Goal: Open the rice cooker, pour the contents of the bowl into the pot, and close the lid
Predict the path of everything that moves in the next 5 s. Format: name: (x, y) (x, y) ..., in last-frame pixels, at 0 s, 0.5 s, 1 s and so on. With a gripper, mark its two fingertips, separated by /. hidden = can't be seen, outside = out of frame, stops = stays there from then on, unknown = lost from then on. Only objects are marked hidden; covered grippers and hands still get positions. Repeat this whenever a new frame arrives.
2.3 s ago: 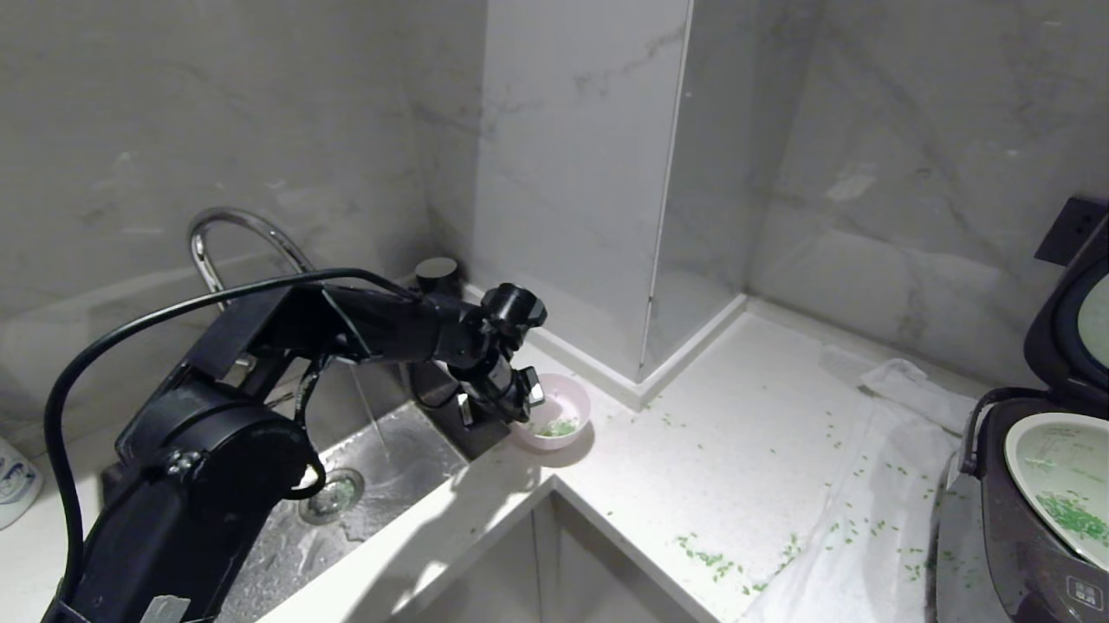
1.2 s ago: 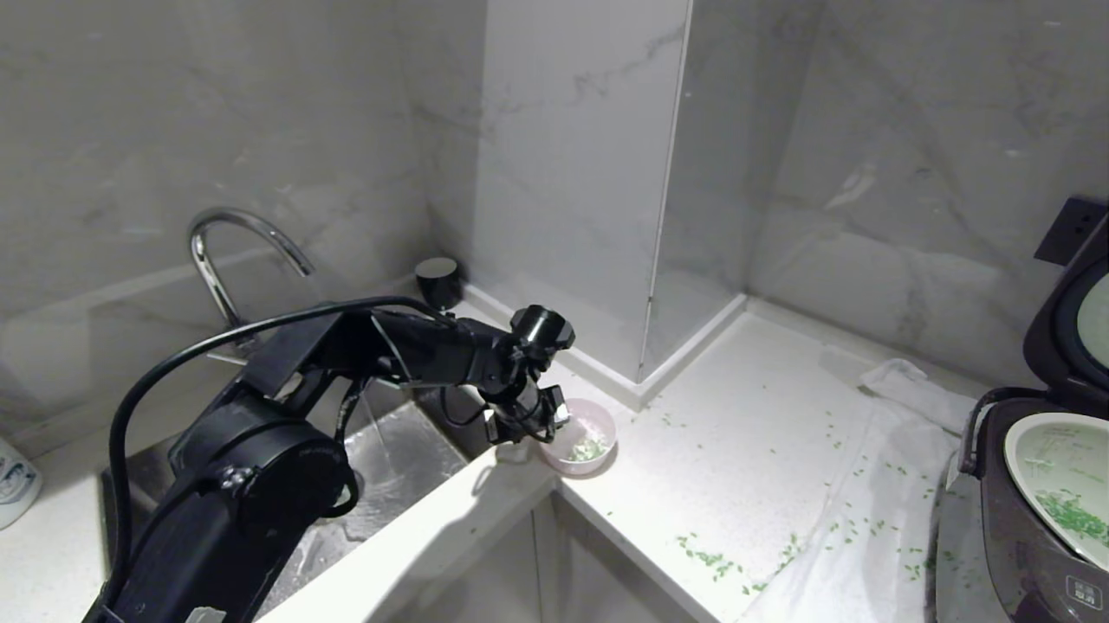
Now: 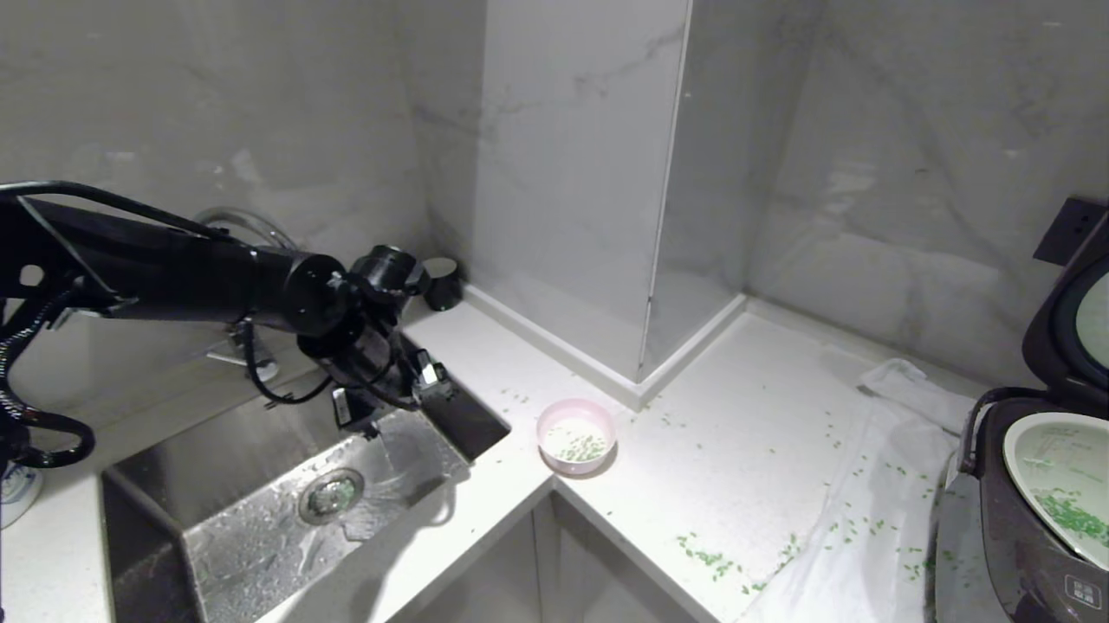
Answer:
robot's left gripper: (375, 428)/(449, 394) (269, 429)/(346, 385) (208, 416)/(264, 380) (205, 392)/(207, 390) (230, 375)/(232, 374) (217, 375)/(219, 374) (213, 364)/(215, 363) (204, 356)/(206, 354) (202, 359)/(204, 358) (225, 363)/(227, 361) (222, 357)/(224, 356)

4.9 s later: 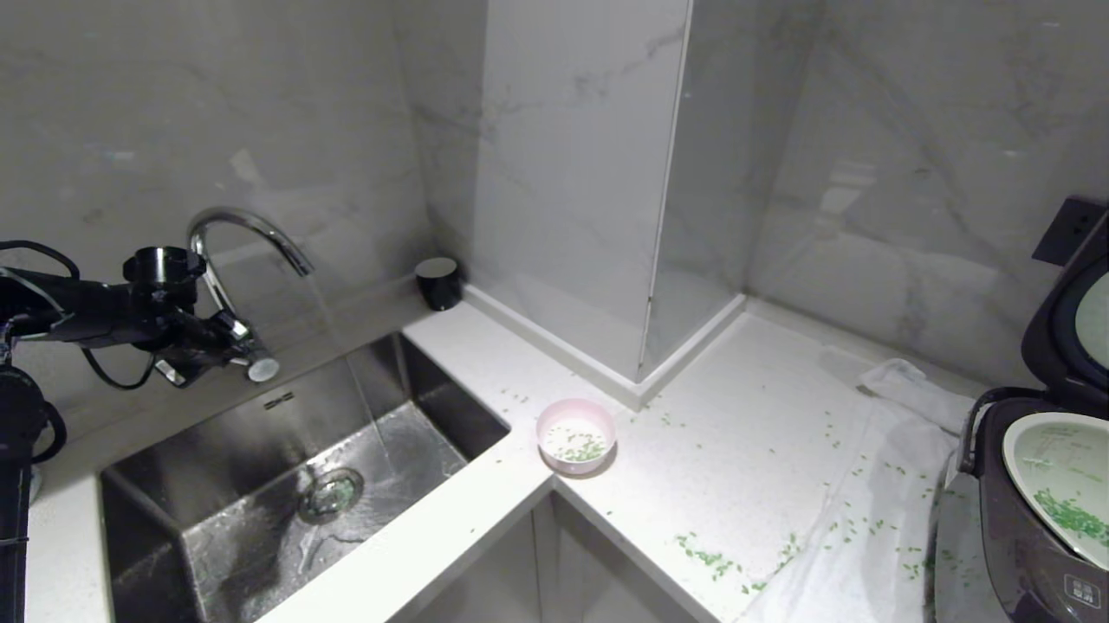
robot's left gripper: (226, 356)/(228, 354) (215, 351)/(217, 349) (210, 349)/(212, 348) (247, 350)/(249, 349) (286, 340)/(289, 338) (238, 359)/(241, 357) (182, 402)/(185, 401) (84, 431)/(87, 430) outside outside outside

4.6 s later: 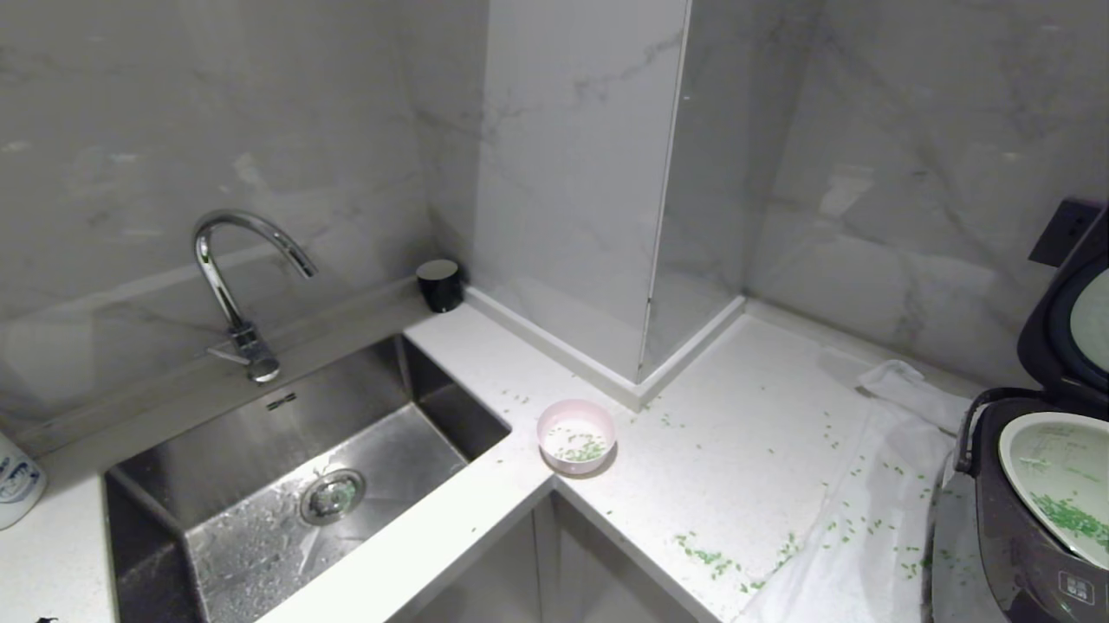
small pink bowl: (575, 436) (575, 436) (575, 436) (568, 437) (511, 447) (318, 506) (142, 563) (12, 616) hidden hidden hidden
chrome faucet handle: (253, 363) (253, 363) (253, 363) (243, 367) (201, 381) hidden hidden hidden hidden hidden hidden

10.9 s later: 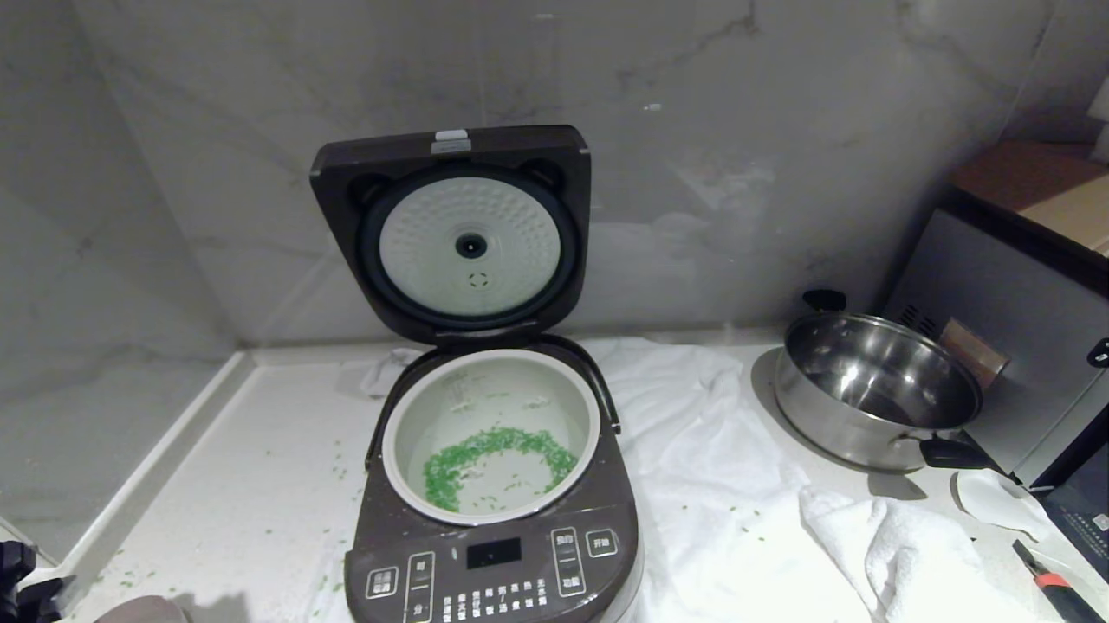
small pink bowl: (135, 620) (176, 617) (210, 612) (201, 591) (206, 562) (222, 518) (248, 448) (286, 399) (321, 375) (373, 381) (431, 397)
robot's left gripper: outside outside outside (155, 621)/(160, 620) (160, 587)/(165, 585) (172, 542)/(177, 540) (206, 470)/(211, 468) (240, 415)/(245, 413) (278, 387)/(283, 386) (321, 410)/(326, 409) (392, 420)/(396, 419)

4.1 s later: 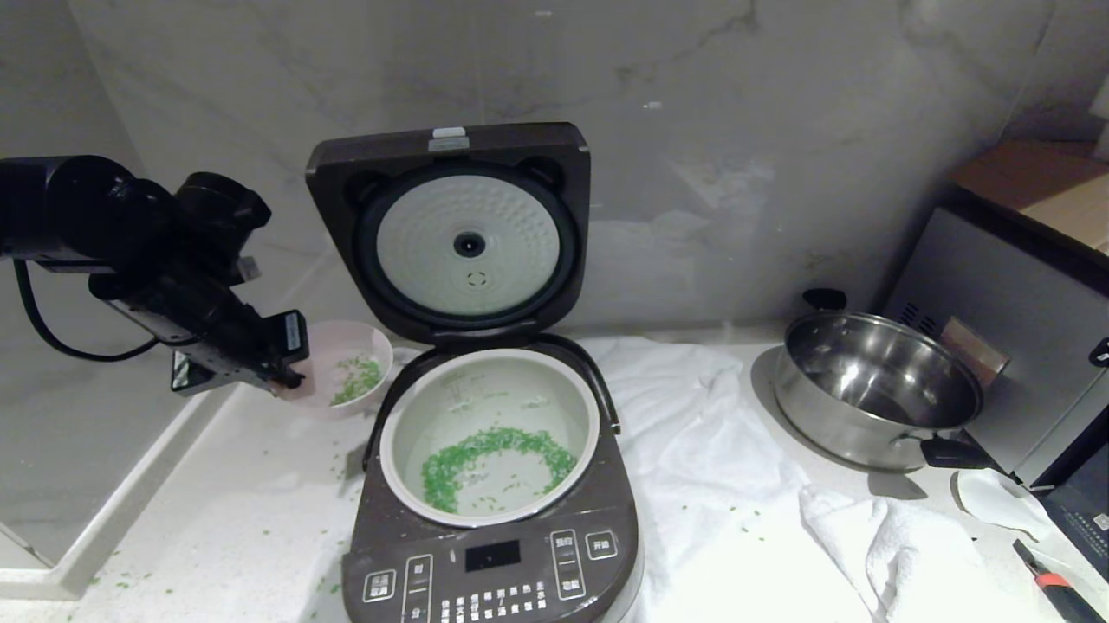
small pink bowl: (331, 369) (389, 385) (447, 401) (495, 410) (517, 404) (523, 379) (507, 353) (494, 350) (489, 355) (483, 348) (475, 325)
robot's left gripper: (290, 389)/(294, 387) (337, 416)/(341, 415) (407, 418)/(411, 417) (456, 413)/(460, 412) (477, 417)/(480, 416) (492, 378)/(495, 377) (461, 332)/(465, 332) (455, 341)/(459, 341) (440, 332)/(444, 332) (438, 341)/(442, 341) (422, 299)/(426, 299)

